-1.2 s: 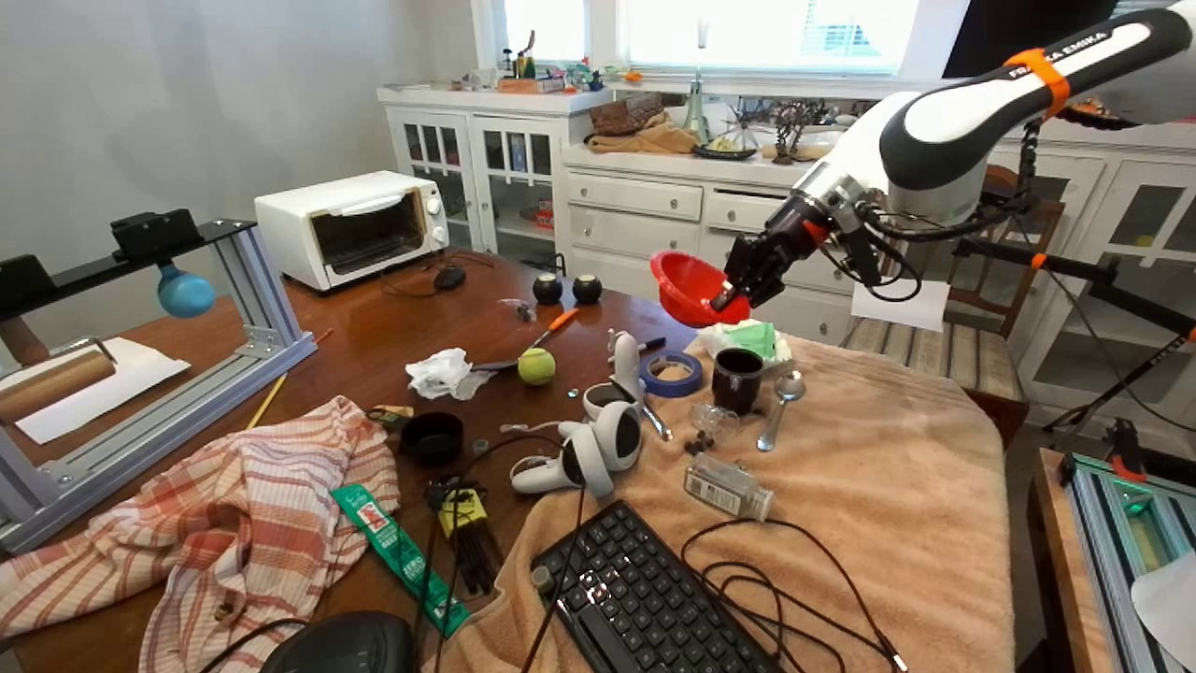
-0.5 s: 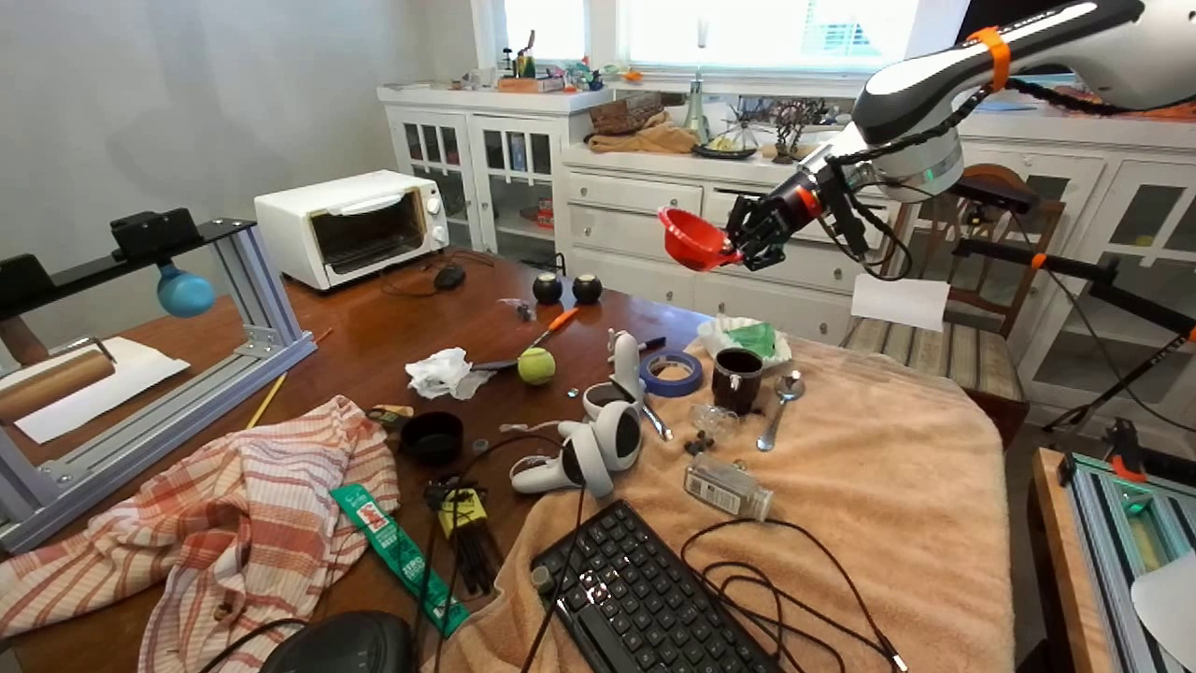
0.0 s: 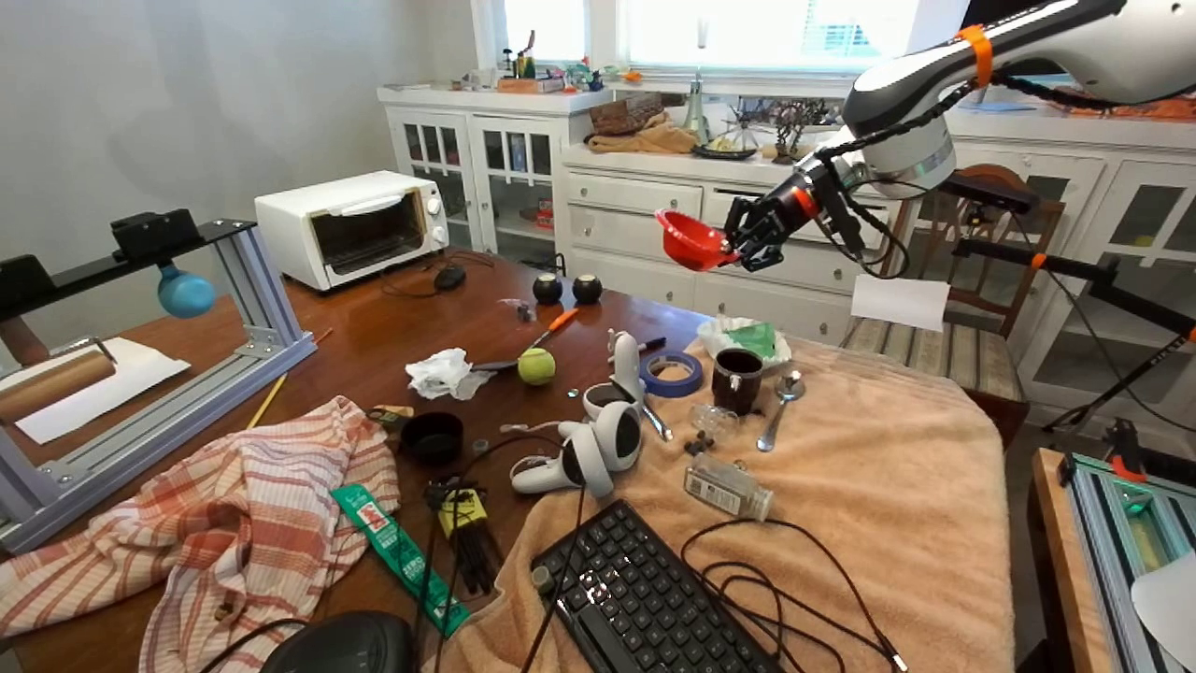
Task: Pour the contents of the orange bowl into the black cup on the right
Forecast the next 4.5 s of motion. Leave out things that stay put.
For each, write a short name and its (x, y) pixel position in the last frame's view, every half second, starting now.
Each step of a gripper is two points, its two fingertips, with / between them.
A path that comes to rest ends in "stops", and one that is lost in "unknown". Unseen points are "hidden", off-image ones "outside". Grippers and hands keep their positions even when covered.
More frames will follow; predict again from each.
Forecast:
orange bowl: (695, 241) (691, 226) (667, 219) (648, 233) (640, 256) (636, 276) (630, 293) (624, 303) (617, 308) (611, 308)
gripper: (715, 271)/(713, 269) (715, 252)/(712, 249) (696, 237)/(694, 235) (670, 252)/(667, 250) (667, 267)/(665, 265) (669, 284)/(667, 282) (656, 308)/(653, 307) (654, 319)/(651, 318) (648, 324)/(641, 321) (655, 325)/(627, 310)

